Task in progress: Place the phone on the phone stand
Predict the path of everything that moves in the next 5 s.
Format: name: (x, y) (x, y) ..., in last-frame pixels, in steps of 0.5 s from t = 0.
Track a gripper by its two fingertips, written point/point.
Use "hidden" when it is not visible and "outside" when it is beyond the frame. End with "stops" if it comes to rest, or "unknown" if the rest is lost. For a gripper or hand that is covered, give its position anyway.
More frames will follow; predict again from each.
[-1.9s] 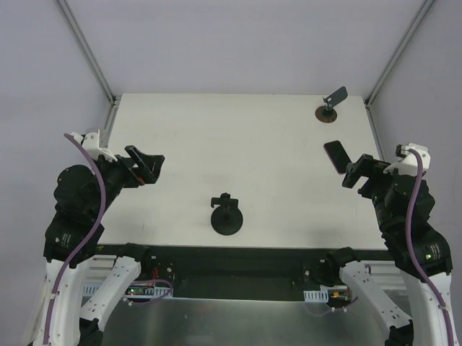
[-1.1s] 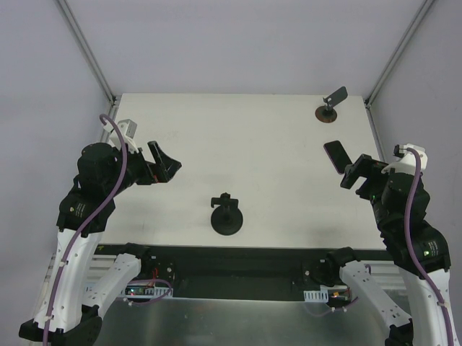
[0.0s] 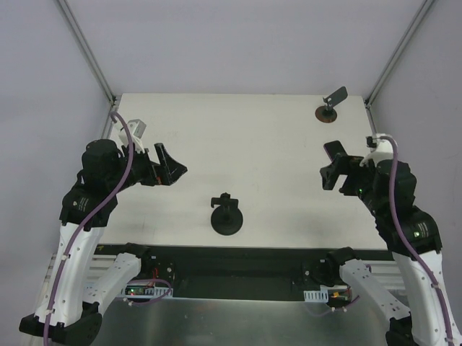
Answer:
blue-edged black phone: hidden hidden hidden hidden (116, 174) hidden hidden (117, 174) (118, 174) (120, 176) (128, 179)
black round-base phone stand: (227, 215) (227, 215) (227, 215) (227, 213) (227, 212) (236, 205) (244, 206) (247, 209) (249, 209) stops
robot's left gripper: (163, 165)/(186, 167) (169, 172)/(191, 174) (172, 179)/(192, 181) (176, 184)/(194, 186) (175, 185)/(193, 187) (171, 192)/(189, 186) (119, 174)/(142, 157) (109, 166)/(131, 154) (104, 155)/(124, 144) (108, 166)/(128, 154) (118, 180)/(137, 167)
robot's right gripper: (322, 169)/(350, 171) (247, 204)/(266, 193) (230, 205)/(244, 202) (224, 200)/(231, 200) (224, 198)/(227, 198) (239, 190)/(242, 191) (245, 194)/(248, 194) (249, 198)/(252, 198) stops

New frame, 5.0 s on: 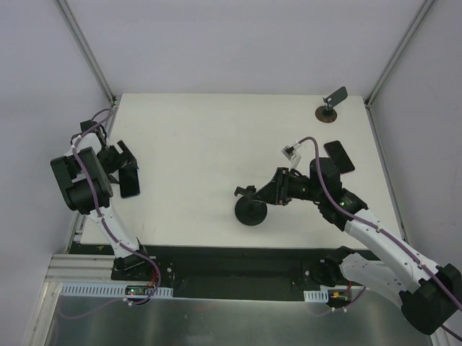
blue-edged black phone: (128, 179) (141, 177) (148, 173) (149, 166) (149, 165) (149, 164) (152, 171) (155, 175) stops
robot's left gripper: (120, 181)/(138, 167) (156, 184)/(174, 170) (145, 184)/(162, 168) (156, 179)/(172, 163) (148, 155)/(165, 140) (136, 151)/(153, 138) (138, 165)/(155, 153) (147, 179)/(169, 169) (143, 176)/(167, 174) (145, 176)/(166, 176) (150, 177)/(163, 177)
robot's right gripper: (252, 196)/(254, 196) (254, 199)/(257, 198) (256, 197)/(258, 197) (256, 196)/(259, 196) (257, 195)/(260, 195) (258, 190)/(260, 190) (258, 181)/(267, 181) (273, 185)/(288, 179) (274, 191)/(289, 184) stops

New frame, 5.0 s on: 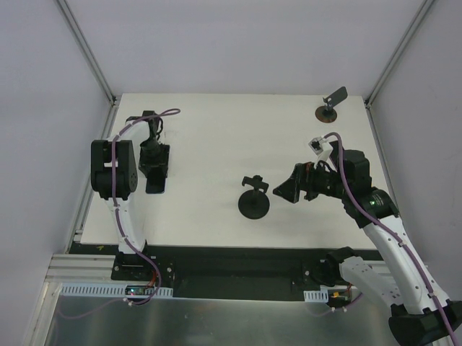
blue-edged black phone: (156, 175) (157, 178) (178, 165) (198, 172) (207, 174) (215, 174) (226, 173) (237, 170) (237, 168) (246, 174) (249, 173)
robot's left gripper: (150, 177)/(163, 177) (151, 180)/(167, 179) (166, 165)/(181, 159) (193, 175)/(208, 170) (195, 175)/(210, 170) (204, 172)/(224, 166) (227, 169)/(243, 167) (237, 169)/(253, 168) (231, 158)/(249, 164) (244, 165)/(262, 178) (246, 161)/(265, 175)
robot's right gripper: (274, 190)/(290, 184) (279, 187)/(298, 186) (258, 192)/(276, 181) (215, 195)/(234, 182) (209, 189)/(215, 185) (218, 190)/(218, 190) (235, 188)/(235, 188) (241, 192)/(247, 188) (264, 191)/(284, 185) (268, 188)/(274, 192) (267, 190)/(272, 192)

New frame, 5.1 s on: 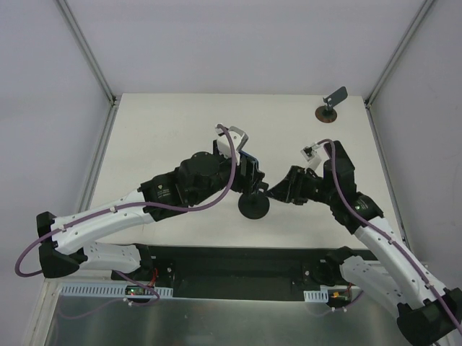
blue-edged black phone: (248, 172) (239, 172) (231, 173) (231, 174) (253, 186) (263, 187) (264, 187) (259, 187) (255, 183) (260, 182) (260, 186)
robot's left gripper: (243, 160)/(263, 172) (227, 161)/(247, 169) (226, 163)/(246, 171) (226, 164)/(246, 172) (256, 173)/(269, 194) (272, 181)/(276, 202) (269, 179)/(275, 197) (258, 175)/(270, 191) (244, 164)/(262, 176) (248, 161)/(268, 172) (254, 169)/(270, 183)
robot's right gripper: (266, 193)/(273, 194) (265, 198)/(272, 196) (263, 190)/(270, 188) (264, 187)/(269, 186) (264, 186)/(268, 185) (264, 186)/(267, 184) (265, 185)/(267, 184) (264, 182)/(266, 182) (261, 181)/(263, 180) (271, 180)/(273, 180) (270, 184)/(272, 183)

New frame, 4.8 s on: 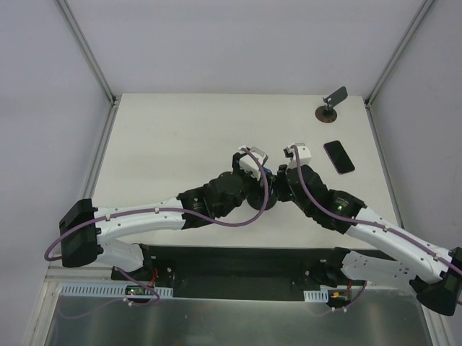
blue-edged black phone: (263, 182) (255, 191) (244, 178) (244, 175) (247, 175) (257, 171) (266, 172) (269, 176) (267, 175) (252, 175) (226, 180)
black round-base phone stand: (261, 191) (250, 200) (245, 203) stops
robot's left gripper: (252, 164)/(271, 175) (252, 179)/(265, 196) (240, 167)/(256, 178) (235, 165)/(253, 167) (238, 168)/(254, 163) (247, 168)/(260, 163) (237, 166)/(244, 172) (266, 159)/(262, 167) (268, 161)/(267, 164) (264, 165)/(265, 166) (226, 169)/(227, 171)
robot's right gripper: (273, 182)/(275, 182) (261, 187)/(268, 184) (267, 199)/(285, 184) (252, 197)/(264, 183) (248, 188)/(255, 180) (250, 185)/(250, 185) (269, 188)/(269, 187) (263, 196)/(264, 195) (260, 191)/(260, 191) (256, 197)/(265, 183) (266, 203)/(276, 197)

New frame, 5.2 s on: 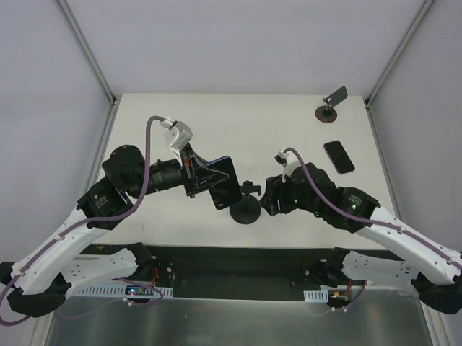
blue-edged black phone: (224, 183) (227, 190) (238, 201) (251, 209) (263, 206) (269, 202) (266, 196) (262, 195) (253, 186) (258, 174) (245, 158)
black round-base phone stand: (245, 203) (245, 203) (245, 204) (244, 211) (241, 223) (239, 226) (239, 217) (240, 210) (243, 203) (255, 196) (242, 180)
robot's left gripper: (228, 172)/(228, 173) (232, 179)/(233, 180) (242, 190)/(242, 191) (263, 213)/(263, 215) (274, 209)/(274, 211) (277, 202)/(277, 203) (272, 191)/(272, 192) (269, 191)/(268, 192) (257, 174)/(257, 176) (260, 169)/(261, 170) (242, 147)/(243, 148)
robot's right gripper: (261, 201)/(274, 195) (255, 196)/(264, 193) (259, 191)/(260, 190) (260, 189)/(260, 189) (255, 193)/(256, 193) (256, 193)/(256, 192) (258, 186)/(258, 186) (260, 183)/(260, 183) (260, 178)/(260, 178) (273, 179)/(273, 179) (267, 194)/(291, 188)

